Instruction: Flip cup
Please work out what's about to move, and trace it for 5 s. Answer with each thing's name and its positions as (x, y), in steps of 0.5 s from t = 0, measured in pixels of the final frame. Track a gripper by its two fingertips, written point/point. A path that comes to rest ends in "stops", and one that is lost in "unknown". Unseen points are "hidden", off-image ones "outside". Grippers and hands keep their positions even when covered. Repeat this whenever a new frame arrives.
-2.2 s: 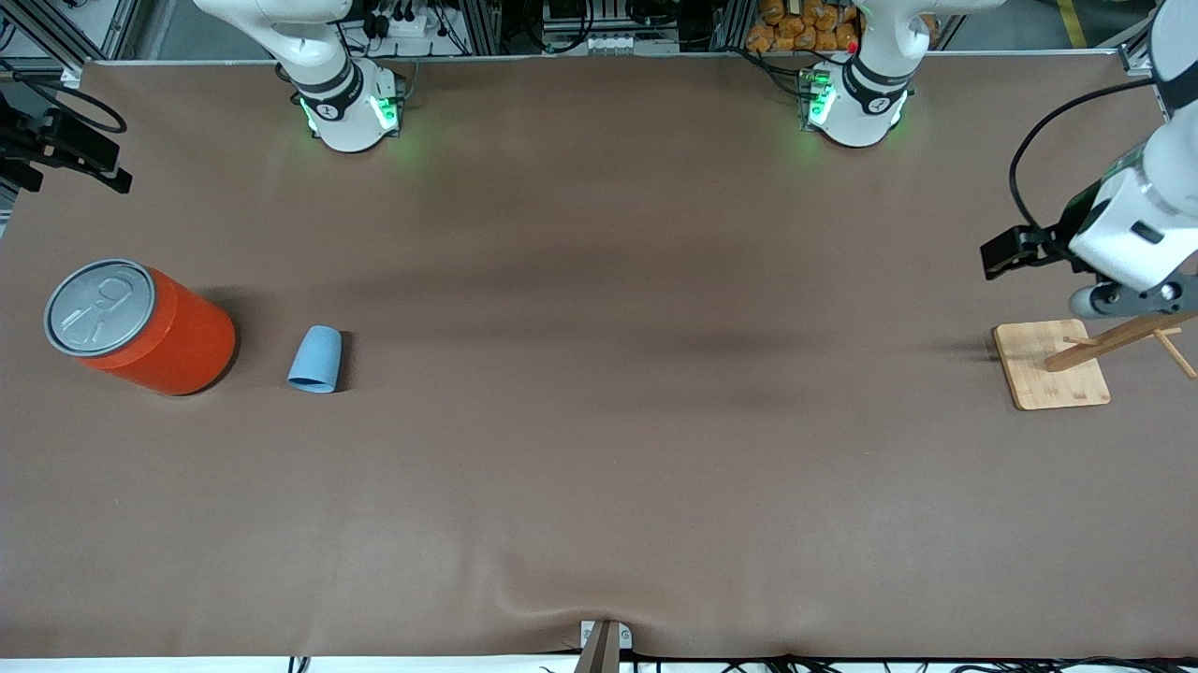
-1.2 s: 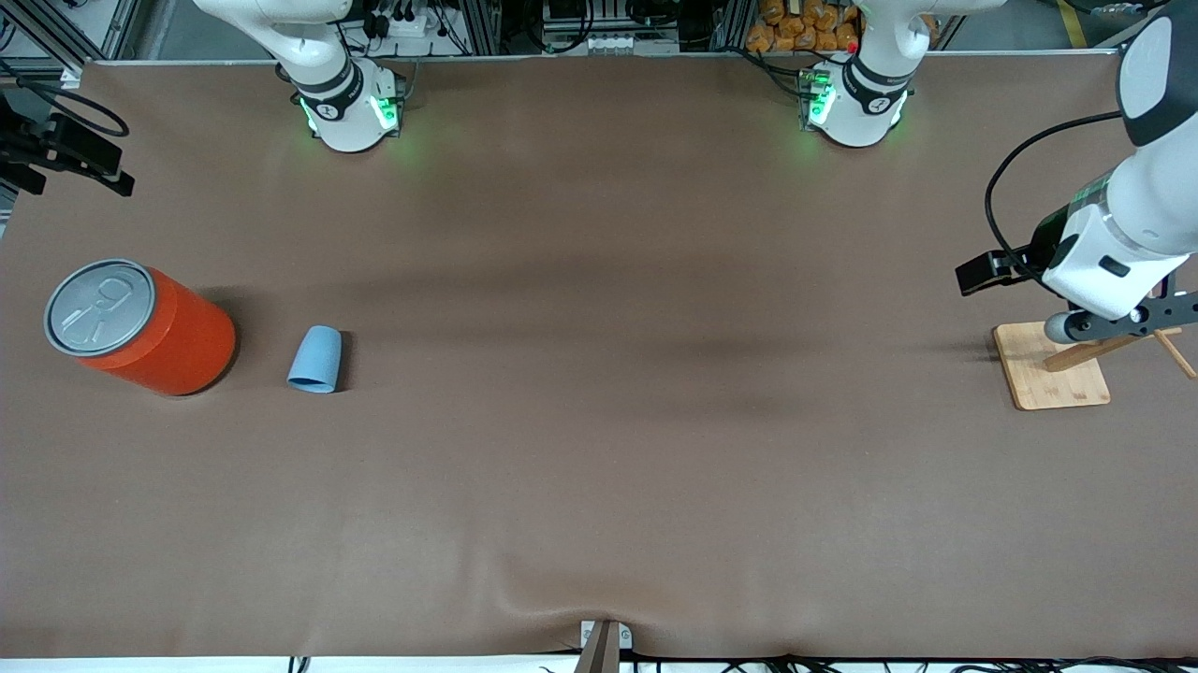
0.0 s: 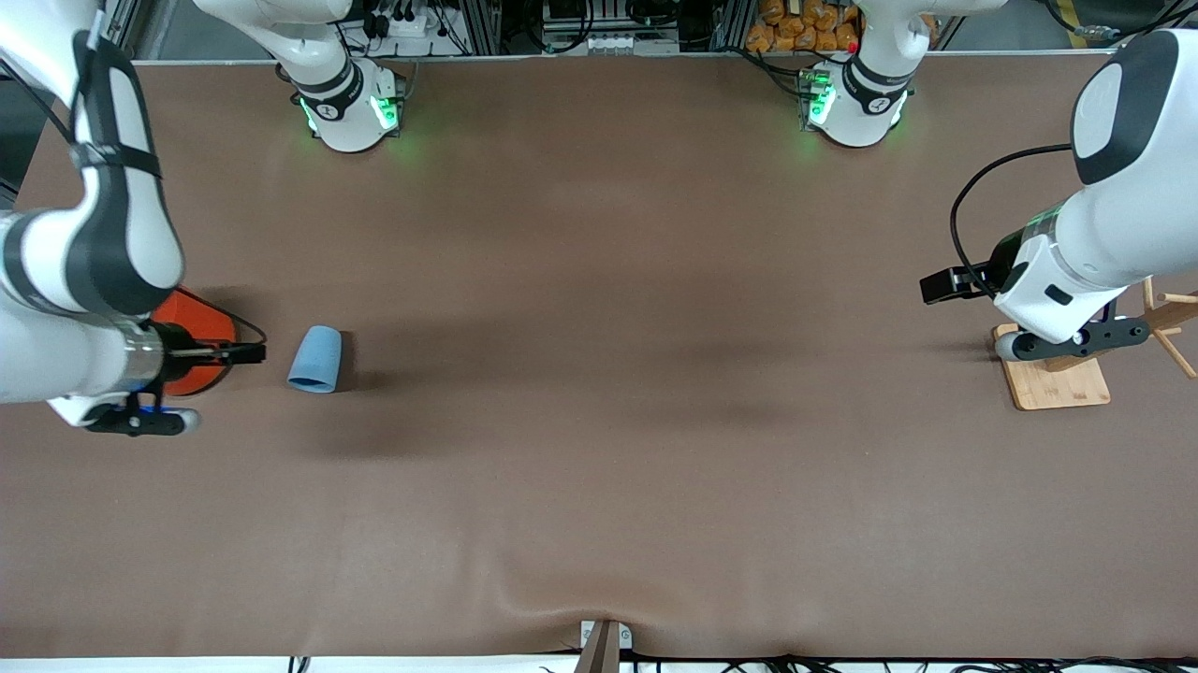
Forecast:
light blue cup: (316, 359) (316, 359) (316, 359) (317, 359) (318, 359) (323, 360) (430, 376) (495, 359) (561, 343) (622, 327) (624, 324)
robot's right gripper: (201, 349)/(259, 351) (251, 350)/(302, 352) (277, 349)/(324, 351) (293, 355)/(340, 352) (298, 359)/(335, 354) (294, 360)/(334, 352) (410, 376)/(450, 354) (561, 387)/(582, 348) (616, 350)/(618, 312) (621, 342)/(620, 306) (625, 337)/(624, 298)

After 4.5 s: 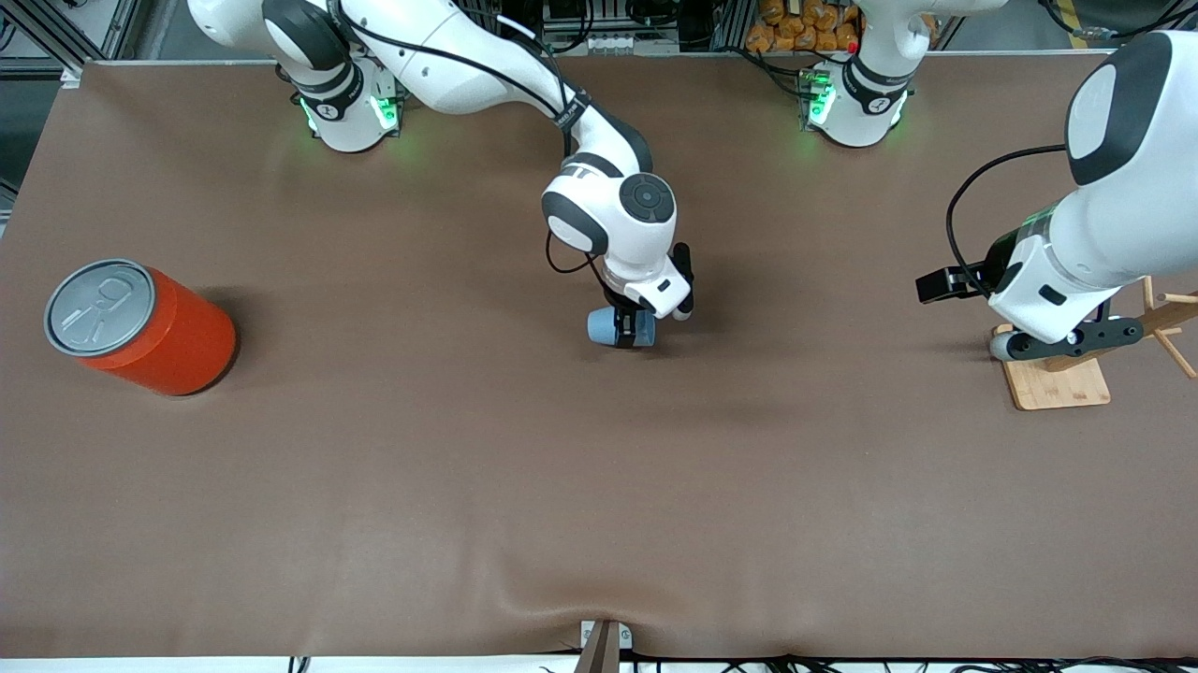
robot's left gripper: (925, 296)/(996, 285) (926, 296)/(996, 285) (926, 296)/(996, 285) (926, 296)/(996, 285) (924, 298)/(994, 286) (892, 318)/(957, 307) (831, 348)/(886, 337) (767, 363)/(817, 352) (713, 351)/(750, 332) (655, 348)/(688, 325) (626, 353)/(657, 328)
robot's right gripper: (620, 343)/(620, 307) (625, 336)/(624, 299) (623, 341)/(623, 298) (619, 339)/(619, 296) (609, 321)/(611, 274) (508, 360)/(533, 307) (285, 436)/(345, 385) (91, 416)/(165, 369) (29, 311)/(106, 308) (66, 239)/(134, 248) (74, 211)/(141, 219)

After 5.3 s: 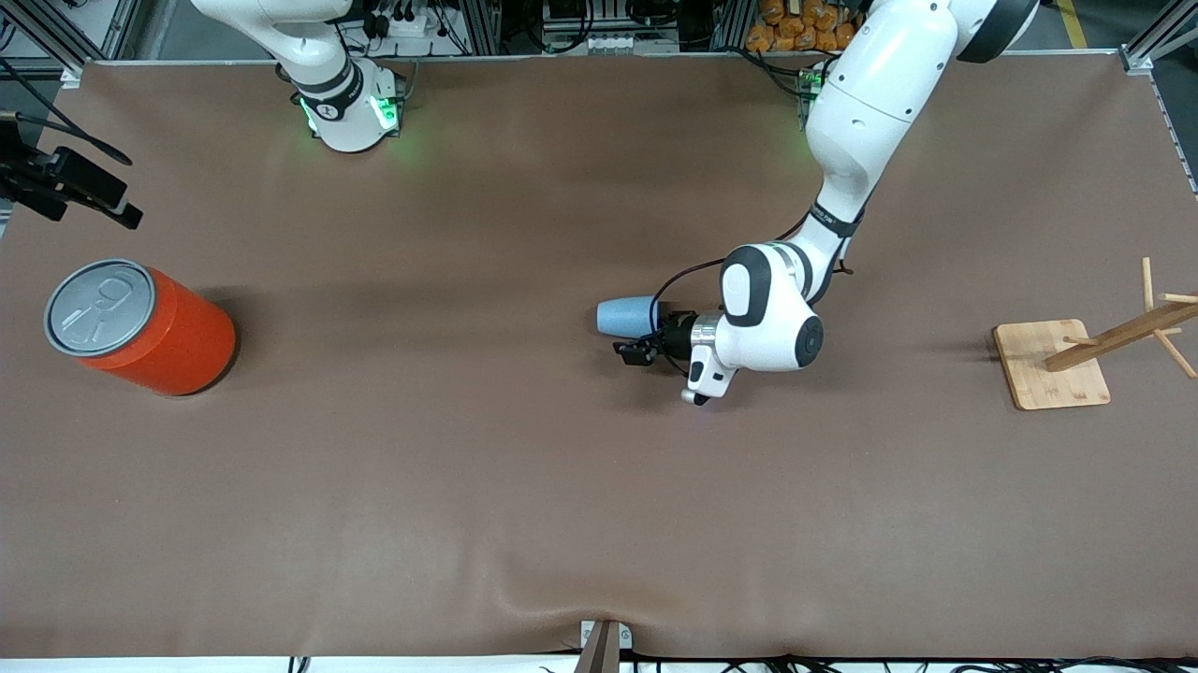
light blue cup: (629, 318) (632, 315) (694, 347) (756, 364) (791, 369) (801, 370) (832, 373) (851, 378) (836, 383) (823, 383) (822, 381)
robot's left gripper: (615, 348)/(643, 325) (625, 337)/(631, 334) (682, 365)/(685, 363) (752, 384)/(755, 382) (787, 390)/(790, 387) (796, 392)/(799, 389) (829, 394)/(832, 391) (854, 397)/(857, 394) (830, 404)/(832, 400) (822, 416)/(839, 396) (837, 437)/(870, 395)
robot's right gripper: (66, 214)/(136, 222) (46, 211)/(127, 217) (36, 212)/(123, 211) (19, 205)/(108, 206) (27, 194)/(115, 194) stops

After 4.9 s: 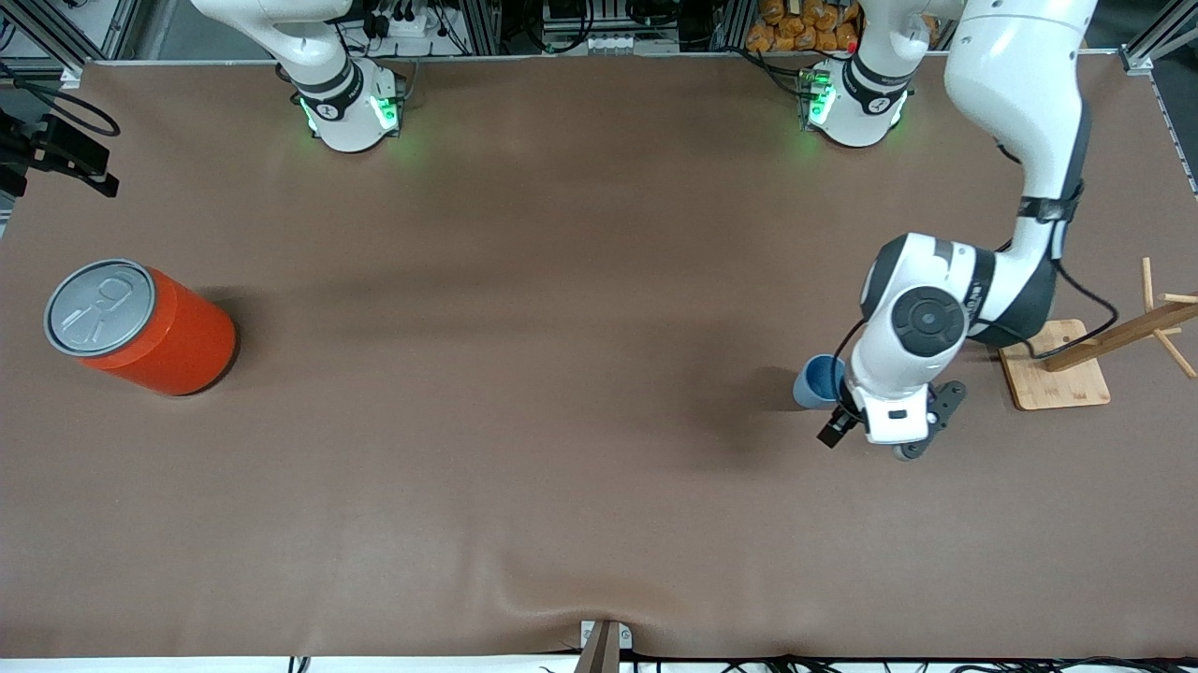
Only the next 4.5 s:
robot's left gripper: (832, 435)/(865, 393) (878, 423)/(919, 383) (932, 353)/(987, 318) (982, 277)/(1050, 254) (989, 242)/(1065, 235) (1021, 197)/(1103, 206) (1027, 202)/(1111, 209) (1021, 203)/(1105, 211) stops

